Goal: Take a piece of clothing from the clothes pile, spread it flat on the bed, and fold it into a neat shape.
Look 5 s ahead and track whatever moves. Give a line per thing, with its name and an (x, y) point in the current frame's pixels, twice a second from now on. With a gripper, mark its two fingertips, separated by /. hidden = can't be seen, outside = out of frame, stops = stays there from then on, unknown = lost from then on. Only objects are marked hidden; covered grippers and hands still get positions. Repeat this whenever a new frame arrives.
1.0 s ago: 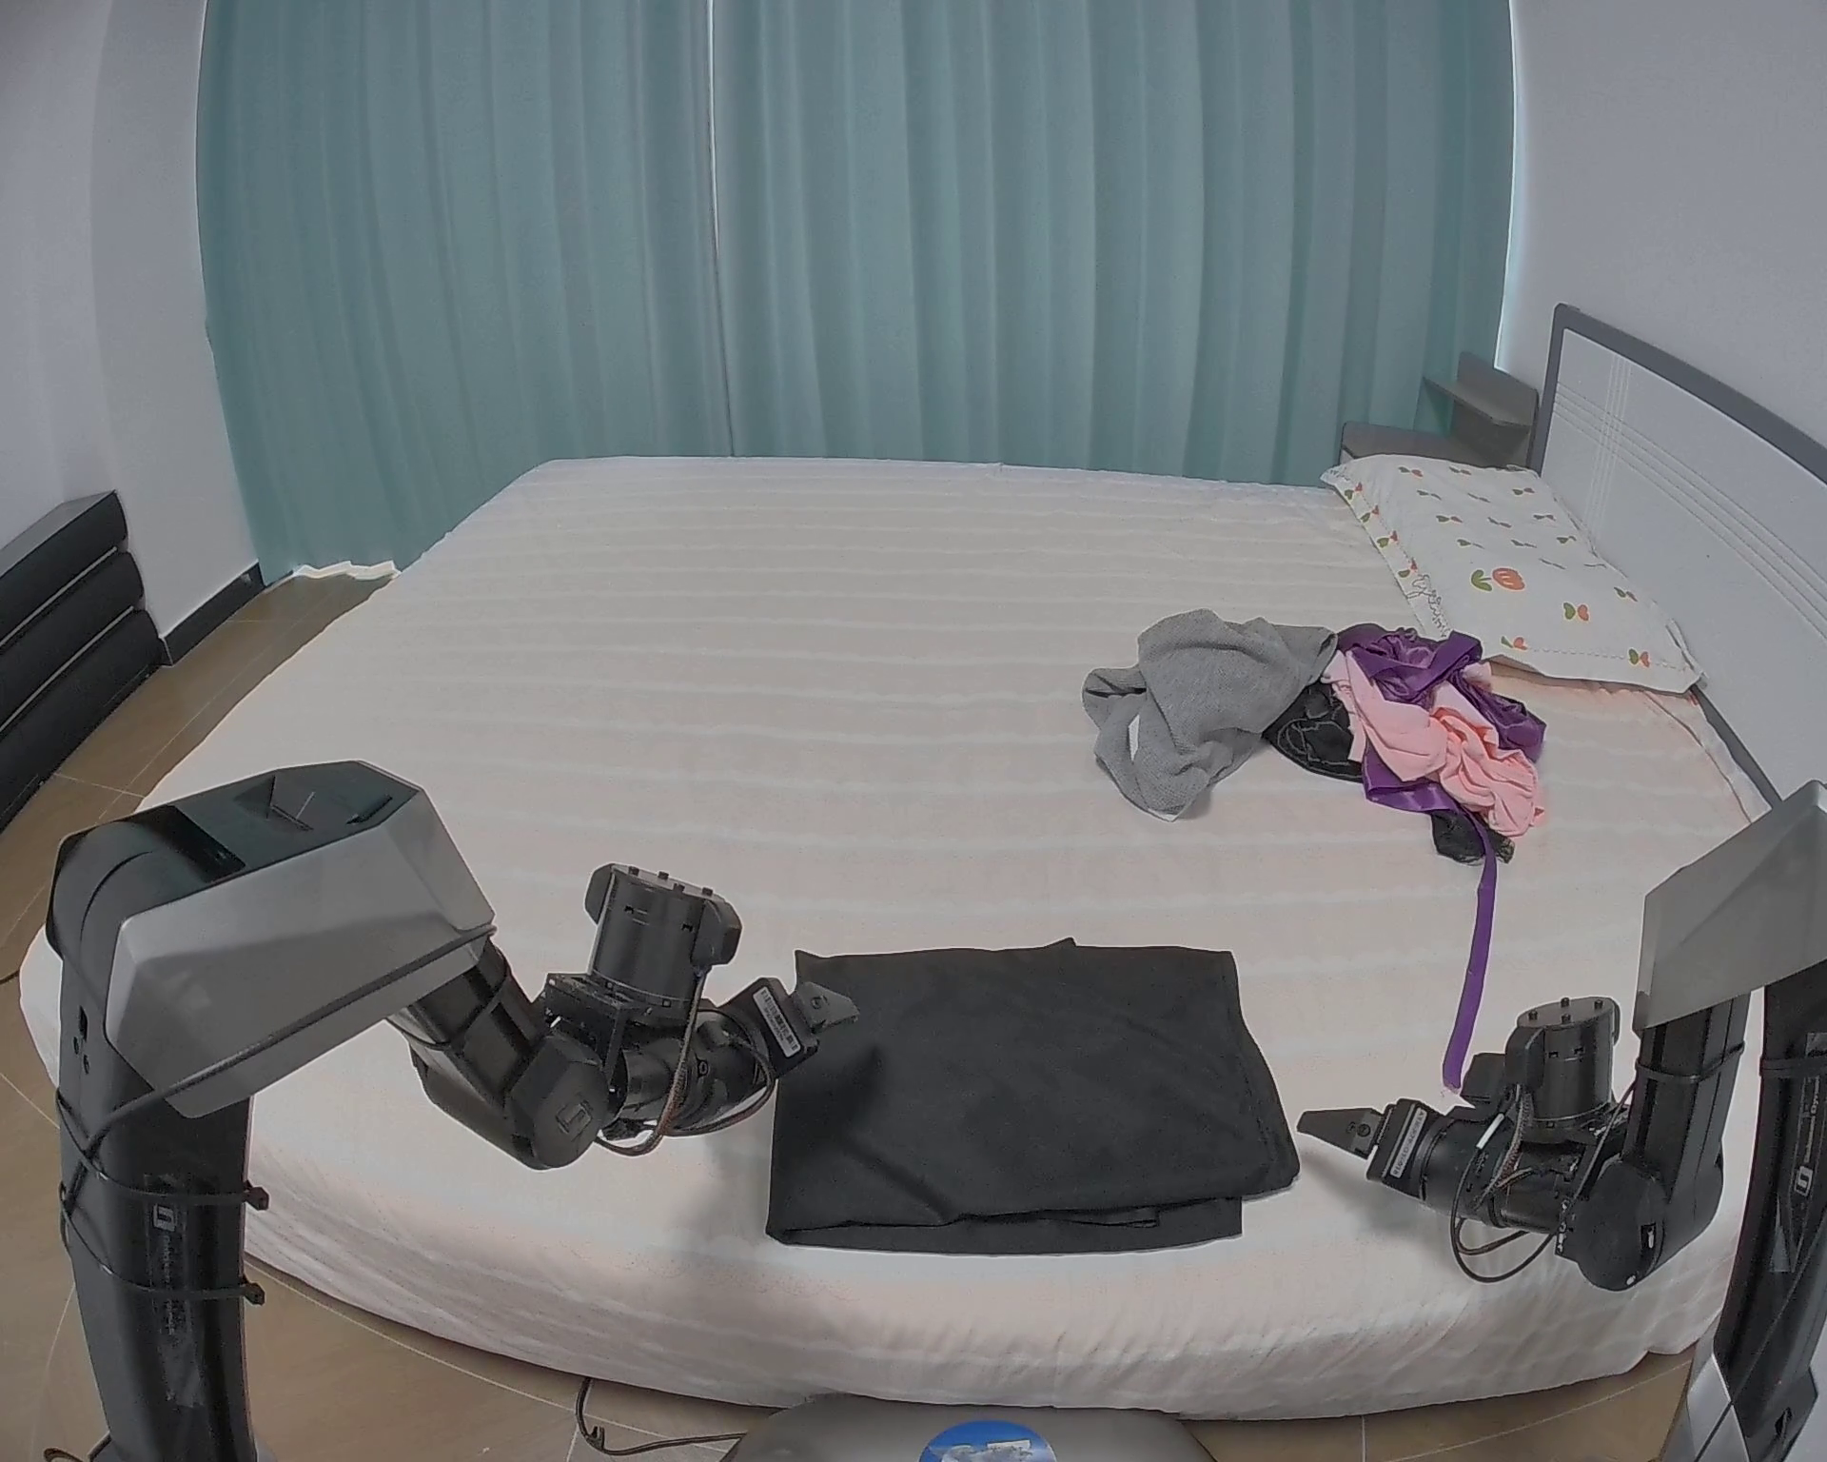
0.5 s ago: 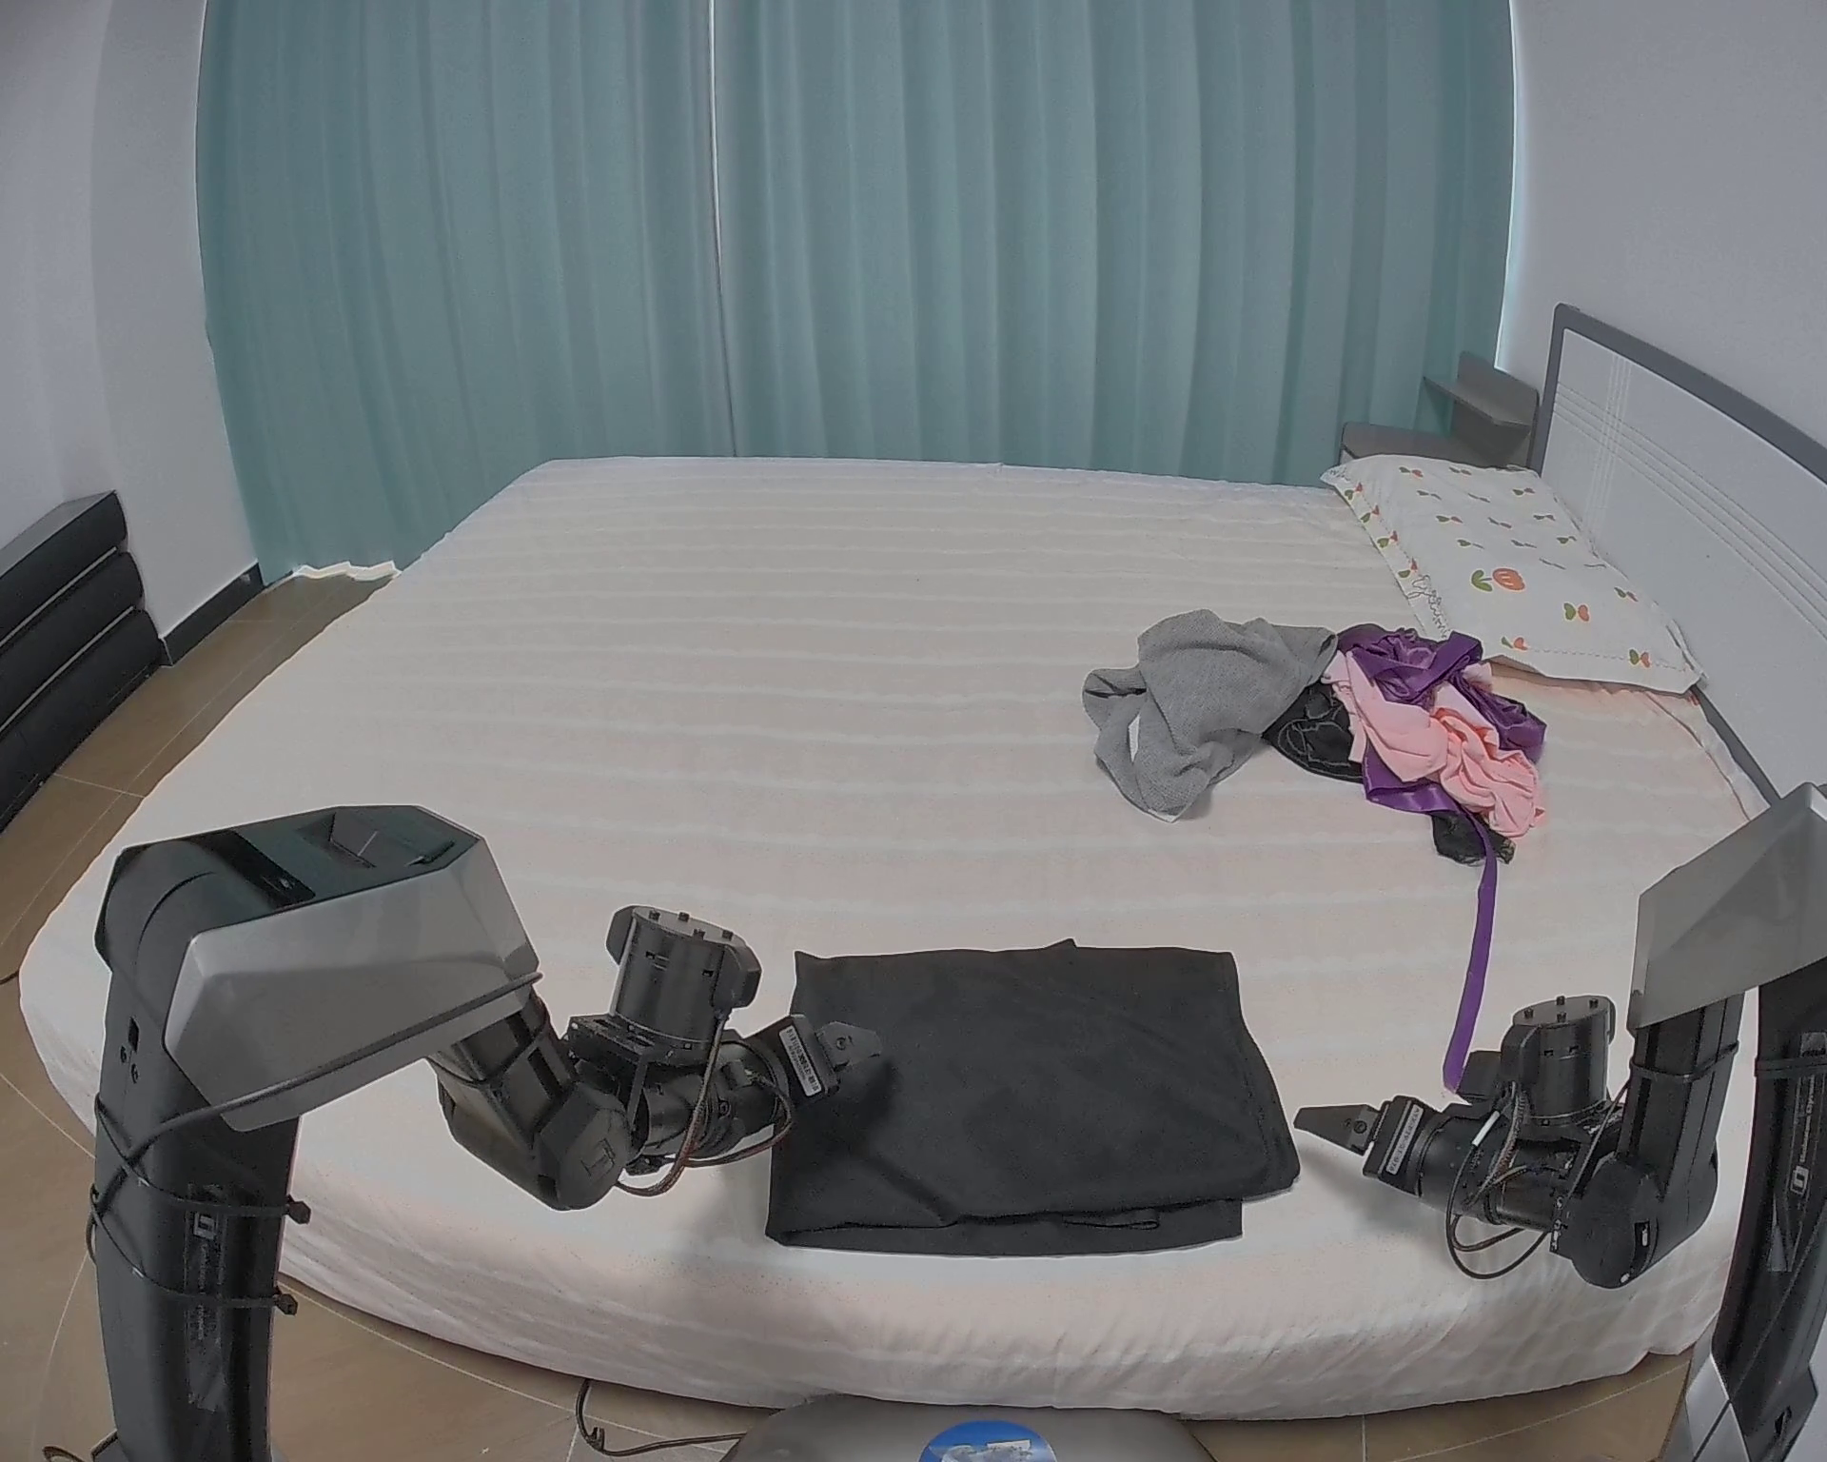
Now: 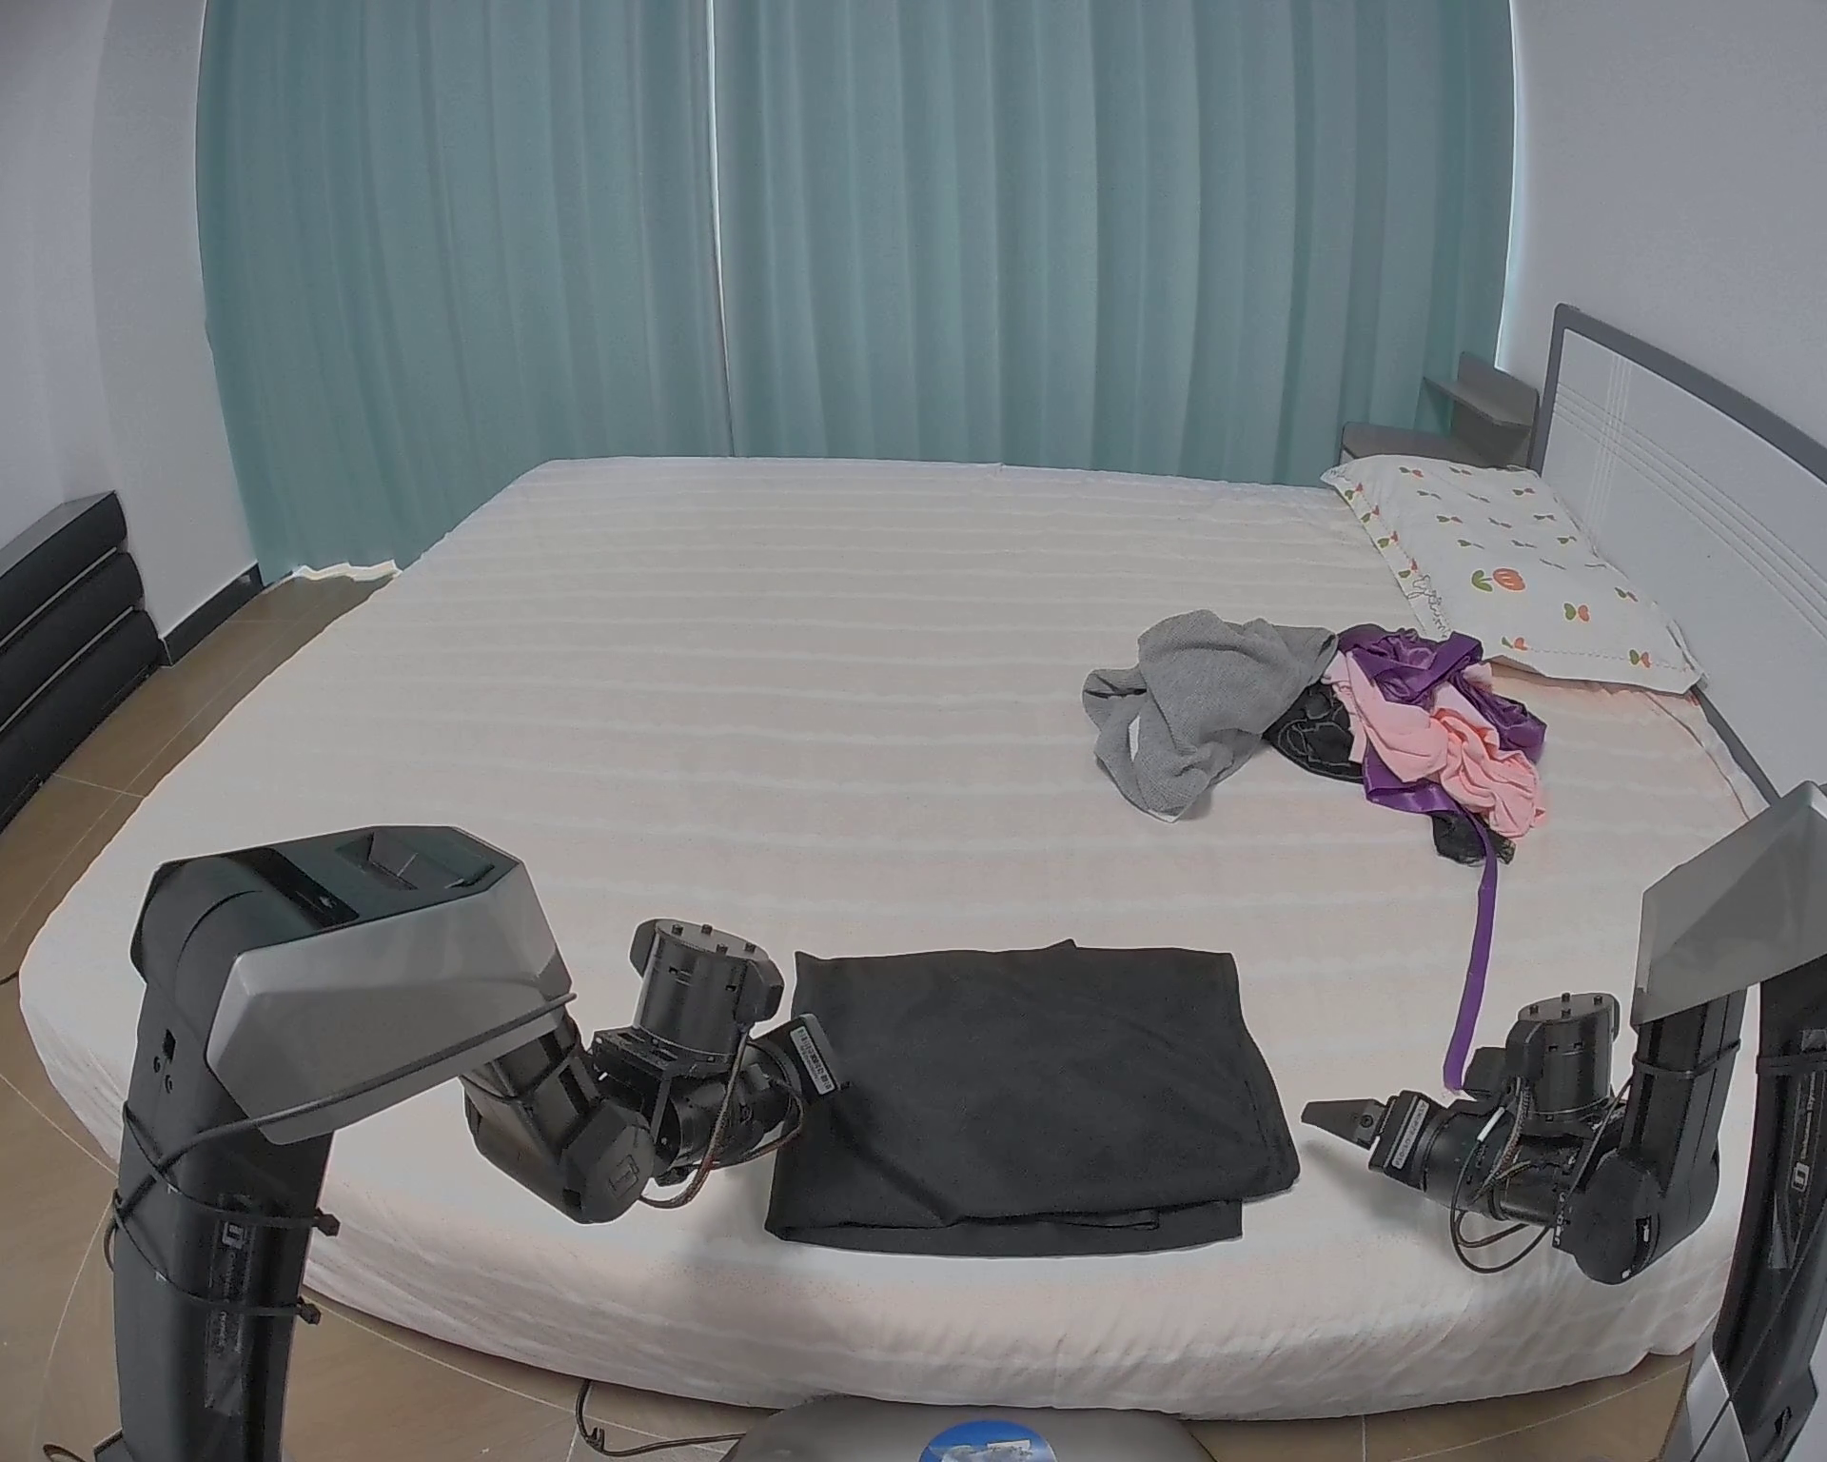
black folded garment: (1025, 1099) (1021, 1099) (1018, 1099) (1021, 1099) (1001, 1095) (986, 1092) stops
robot's left gripper: (806, 1068)/(820, 1062) (801, 1060)/(807, 1057) (796, 1059)/(802, 1056) (783, 1053)/(789, 1050) (765, 1038)/(771, 1034) (745, 1032)/(750, 1028) (730, 1034)/(735, 1030) (732, 1043)/(737, 1039) (720, 1064)/(761, 1036) (651, 1068)/(738, 984) (548, 1053)/(623, 952)
robot's right gripper: (1309, 1113)/(1388, 1155) (1310, 1112)/(1389, 1154) (1309, 1113)/(1388, 1155) (1306, 1114)/(1385, 1156) (1304, 1118)/(1383, 1159) (1304, 1118)/(1383, 1160) (1309, 1112)/(1388, 1155) (1307, 1109)/(1386, 1152) (1292, 1096)/(1369, 1141) (1311, 1065)/(1394, 1109) (1363, 991)/(1453, 1029)

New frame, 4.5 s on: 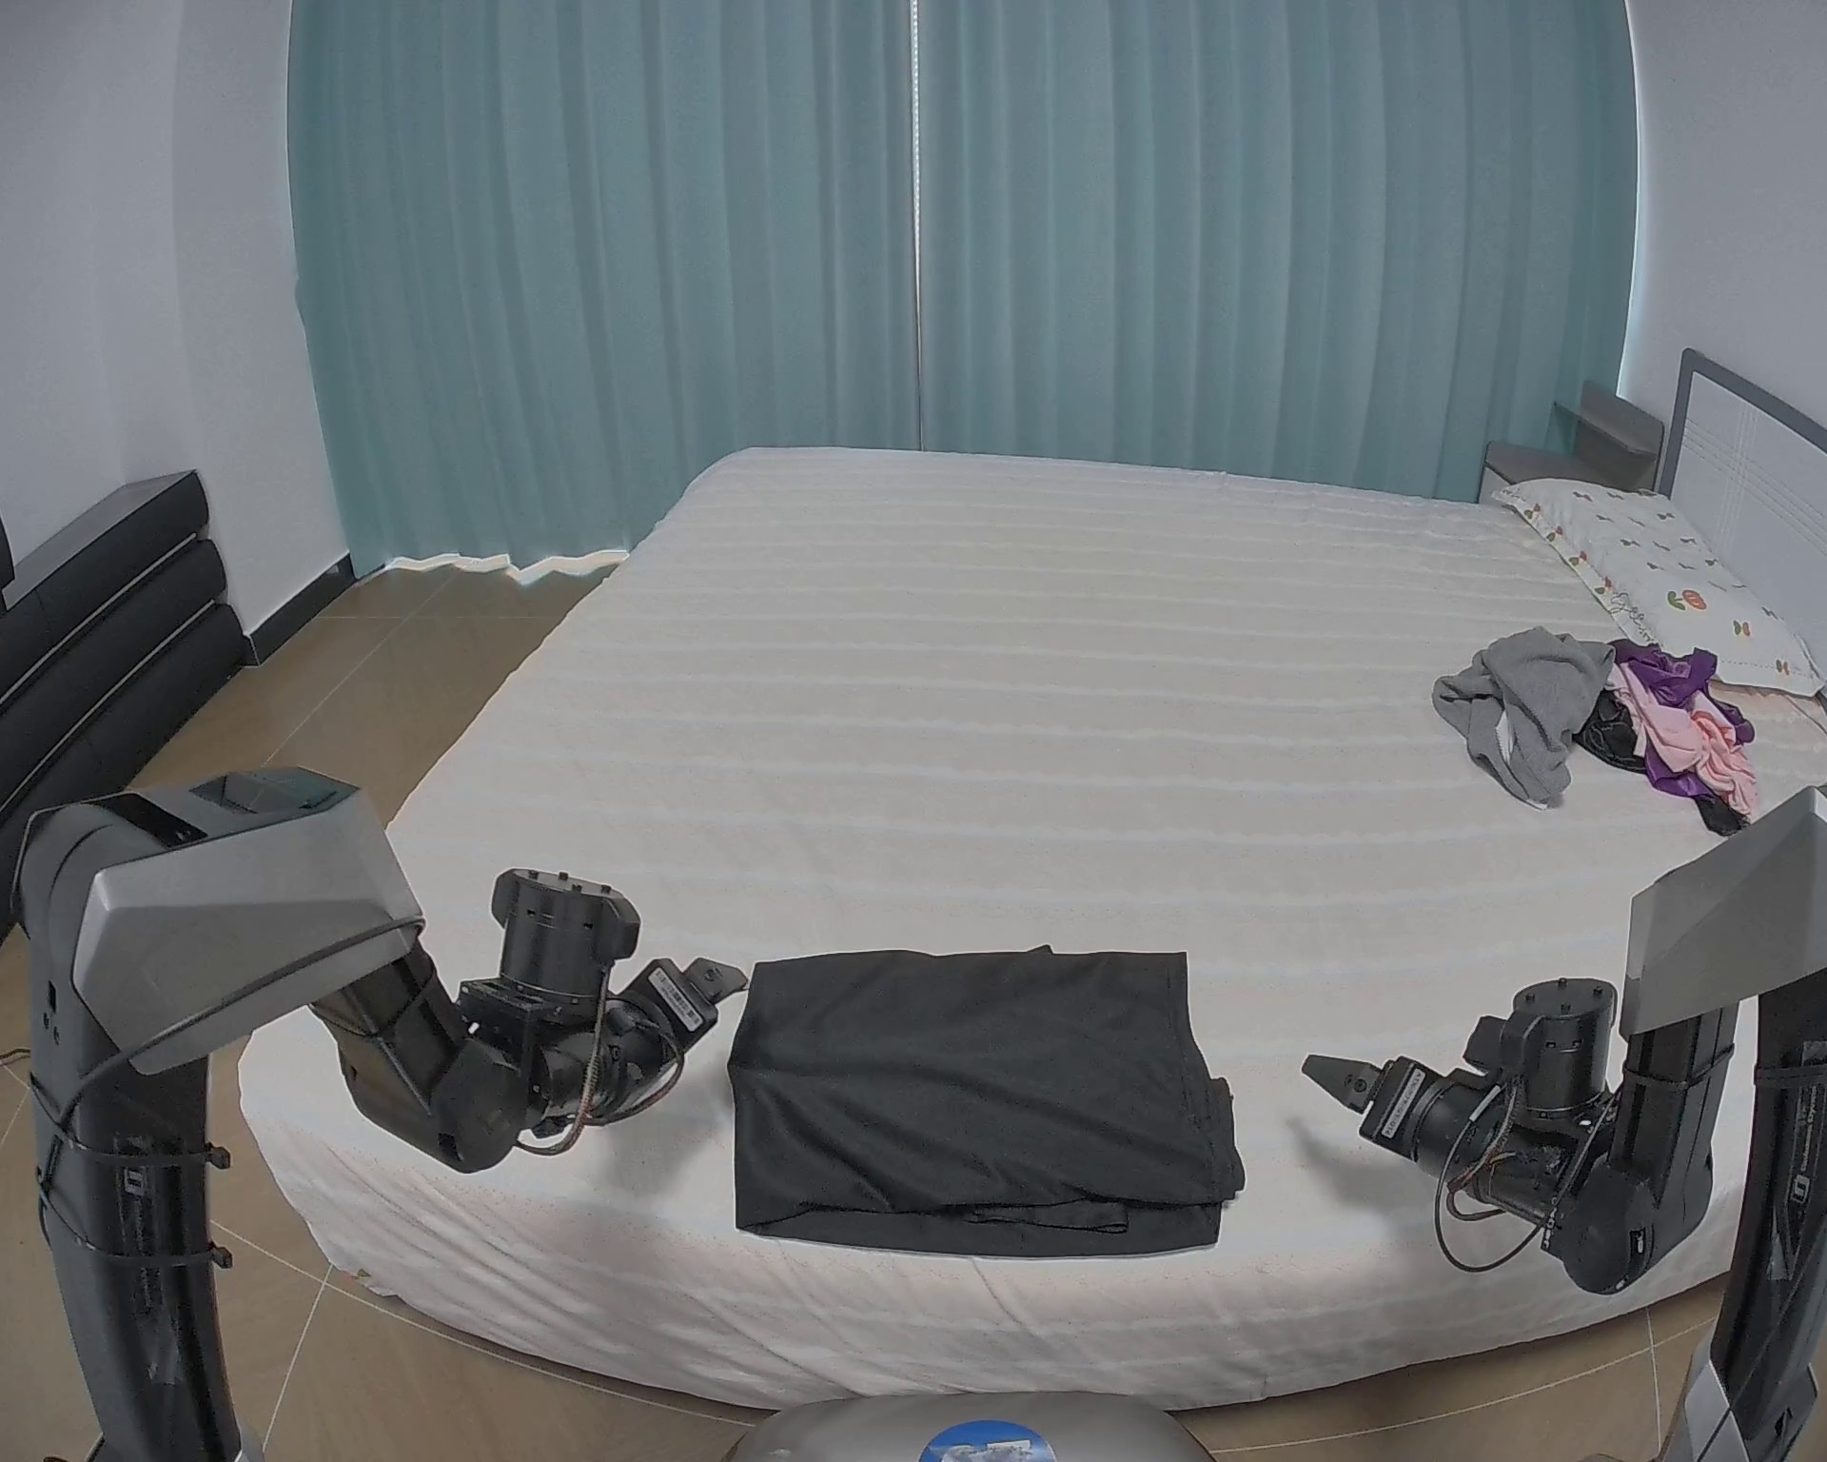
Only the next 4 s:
robot's left gripper: (651, 1068)/(738, 984) (548, 1053)/(623, 952) (436, 949)/(503, 824) (263, 934)/(325, 813) (91, 1062)/(152, 1004) outside/(6, 1087) outside (3, 1146)/(113, 1207) (91, 1220)/(215, 1287)
robot's right gripper: (1311, 1065)/(1394, 1109) (1363, 991)/(1453, 1029) (1544, 856)/(1622, 901) (1665, 954)/(1737, 977) (1732, 1151)/(1811, 1112) (1823, 1175)/outside outside (1731, 1213)/outside (1724, 1220)/(1823, 1154)

